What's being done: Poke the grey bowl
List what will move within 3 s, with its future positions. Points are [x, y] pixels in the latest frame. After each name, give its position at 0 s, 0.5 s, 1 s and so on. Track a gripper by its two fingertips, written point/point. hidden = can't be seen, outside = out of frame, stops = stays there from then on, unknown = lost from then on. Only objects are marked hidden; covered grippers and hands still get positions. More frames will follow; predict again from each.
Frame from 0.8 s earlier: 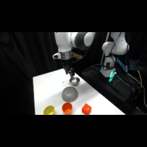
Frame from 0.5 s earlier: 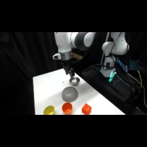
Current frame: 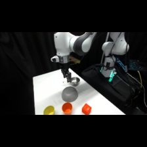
robot gripper: [69, 82]/[65, 78] [67, 82]/[66, 81] [67, 86]/[67, 86] [69, 90]/[68, 90] [69, 91]/[68, 90] [68, 87]/[67, 87] [67, 83]/[63, 78]

